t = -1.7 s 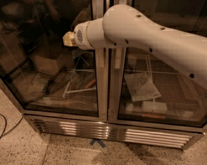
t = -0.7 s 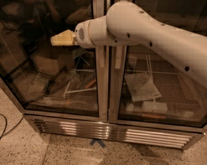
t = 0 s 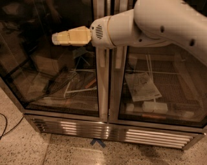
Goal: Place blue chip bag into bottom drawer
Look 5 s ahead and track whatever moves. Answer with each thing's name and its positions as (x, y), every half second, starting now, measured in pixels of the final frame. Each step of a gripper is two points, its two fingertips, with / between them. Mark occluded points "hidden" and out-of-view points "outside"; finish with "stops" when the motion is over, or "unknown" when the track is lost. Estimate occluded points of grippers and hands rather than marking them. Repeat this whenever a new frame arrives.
robot gripper: (53, 39)/(65, 43) (61, 38)/(73, 44) (66, 41)/(78, 46) (71, 44)/(83, 50) (85, 43)/(95, 51) (103, 40)/(109, 51) (120, 36)/(124, 51) (119, 30)/(123, 47) (119, 27)/(124, 44) (118, 27)/(123, 44) (122, 28)/(126, 44)

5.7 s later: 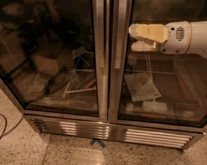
robot gripper: (130, 31)/(133, 47) (126, 31)/(130, 45) (123, 32)/(127, 43) (120, 32)/(126, 42) (120, 31)/(126, 41) (118, 29)/(123, 38) (115, 27)/(120, 36) (111, 26)/(118, 34) (108, 25)/(115, 33) (106, 26)/(113, 34) (104, 28)/(112, 34)

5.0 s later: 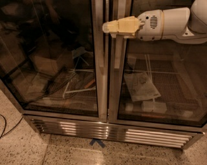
robot gripper: (104, 28)/(112, 34) (102, 29)/(111, 35) (103, 29)/(111, 35) (107, 31)/(111, 35) (109, 32)/(111, 35) (109, 32)/(111, 35) (109, 32)/(111, 35) (108, 32)/(111, 35) (107, 31)/(110, 34) (106, 31)/(108, 34) (104, 30)/(106, 33)

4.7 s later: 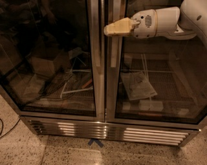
robot gripper: (105, 31)/(107, 34) (104, 30)/(106, 33) (102, 30)/(104, 33) (101, 30)/(103, 33) stops

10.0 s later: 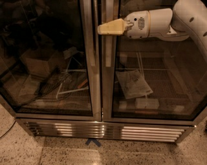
robot gripper: (99, 30)/(101, 33) (99, 30)/(101, 33) (99, 30)/(101, 33) (99, 30)/(101, 33) (99, 29)/(102, 32) (99, 29)/(101, 32) (99, 29)/(101, 32) (98, 29)/(100, 32) (96, 29)/(99, 32) (95, 29)/(98, 32) (94, 29)/(97, 31)

